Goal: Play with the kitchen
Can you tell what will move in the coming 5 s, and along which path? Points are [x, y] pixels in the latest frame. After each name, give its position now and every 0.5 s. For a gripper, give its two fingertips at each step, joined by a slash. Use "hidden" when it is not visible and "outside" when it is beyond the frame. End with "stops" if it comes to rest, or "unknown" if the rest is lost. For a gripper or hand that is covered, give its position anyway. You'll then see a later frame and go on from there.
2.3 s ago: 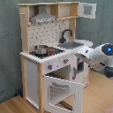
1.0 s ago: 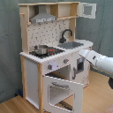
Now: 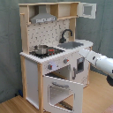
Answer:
gripper: [81, 52]/[88, 57] [81, 52]/[88, 57] [82, 53]/[89, 57] [84, 55]/[91, 58] [84, 57]/[91, 59] [81, 56]/[87, 58] [77, 55]/[84, 57] [74, 55]/[81, 57] [72, 55]/[78, 56] [71, 55]/[76, 56] [70, 56]/[74, 58]

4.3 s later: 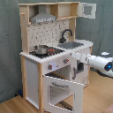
gripper: [71, 54]/[76, 56] [70, 55]/[75, 57] [69, 57]/[73, 59] [68, 57]/[72, 60] [67, 58]/[71, 62] [66, 58]/[70, 63] [63, 59]/[67, 64] [64, 61]/[66, 63] [65, 62]/[65, 62] stops

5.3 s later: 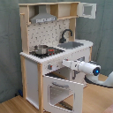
gripper: [65, 62]/[65, 62] [65, 62]/[65, 62] [65, 62]/[65, 62] [64, 63]/[67, 61] [62, 61]/[68, 59] [64, 60]/[70, 58] [64, 58]/[70, 57] [66, 46]/[72, 47] [71, 36]/[77, 38] [77, 27]/[83, 31] [84, 20]/[89, 26]

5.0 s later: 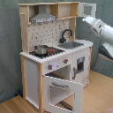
gripper: [84, 20]/[89, 26] [88, 16]/[92, 23] [92, 13]/[95, 21] [95, 10]/[98, 18] [99, 7]/[101, 16] [103, 5]/[105, 14] [107, 3]/[108, 14] [111, 3]/[111, 14] outside outside outside

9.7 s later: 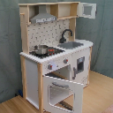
white microwave door with window: [87, 10] [87, 10] [87, 10] [87, 10] [87, 10] [87, 10] [85, 11] [83, 11] [80, 11] [78, 11] [75, 11]
gripper: outside outside outside [111, 6]/[111, 6] [108, 11]/[108, 11] [101, 14]/[101, 14] [95, 14]/[95, 14] [89, 13]/[89, 13] [84, 12]/[84, 12] [79, 11]/[79, 11] [75, 11]/[75, 11]

